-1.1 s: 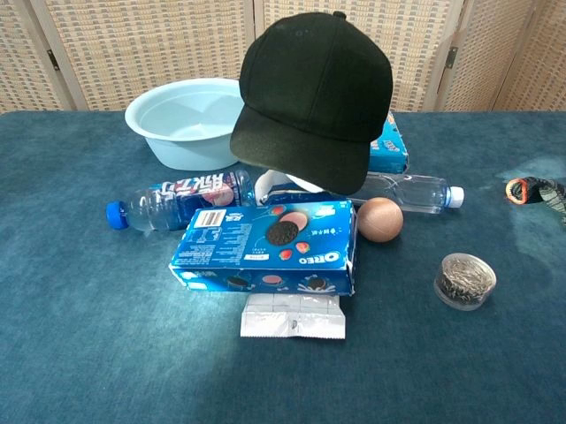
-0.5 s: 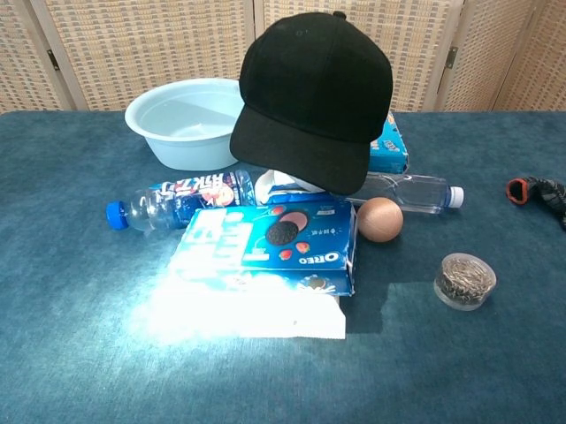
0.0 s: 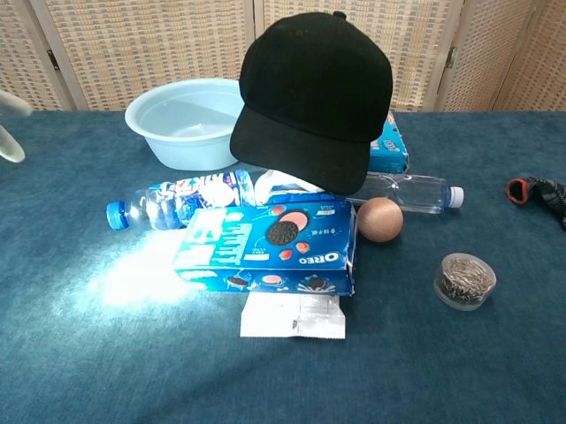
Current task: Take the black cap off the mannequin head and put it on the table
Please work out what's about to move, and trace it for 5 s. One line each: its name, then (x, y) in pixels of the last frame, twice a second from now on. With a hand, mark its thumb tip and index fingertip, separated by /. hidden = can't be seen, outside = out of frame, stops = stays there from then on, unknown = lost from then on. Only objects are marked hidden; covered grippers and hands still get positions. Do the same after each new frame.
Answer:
black baseball cap: (313, 102) (313, 102) (313, 102) (319, 98) (320, 96) (320, 98) (311, 96) (305, 64) (317, 42) (307, 21) (261, 13)
five-fingered robot hand: (0, 190)/(29, 110) (115, 196)/(173, 144) (197, 196)/(249, 151) (253, 186)/(299, 141) (273, 167)/(308, 131) (284, 164)/(308, 139) (285, 158)/(298, 142) (287, 99)/(294, 87) (304, 12)/(299, 0) outside outside

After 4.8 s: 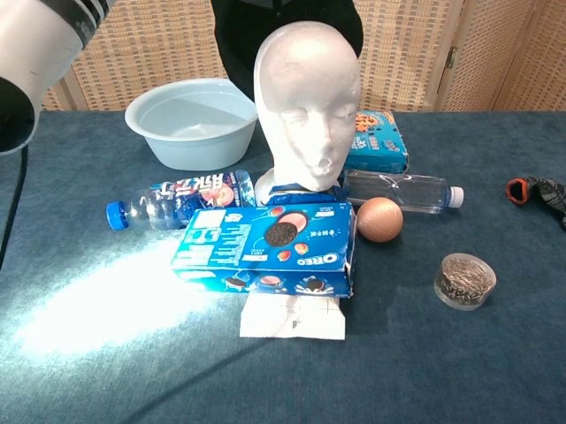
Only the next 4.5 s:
black baseball cap: (287, 13) (222, 13) (136, 23) (65, 76) (52, 125) (55, 157) (46, 177) (48, 190) stops
five-fingered robot hand: outside outside outside outside (12, 103)/(16, 85) (4, 159)/(12, 150) (0, 205)/(11, 197) (0, 225)/(25, 174) outside outside

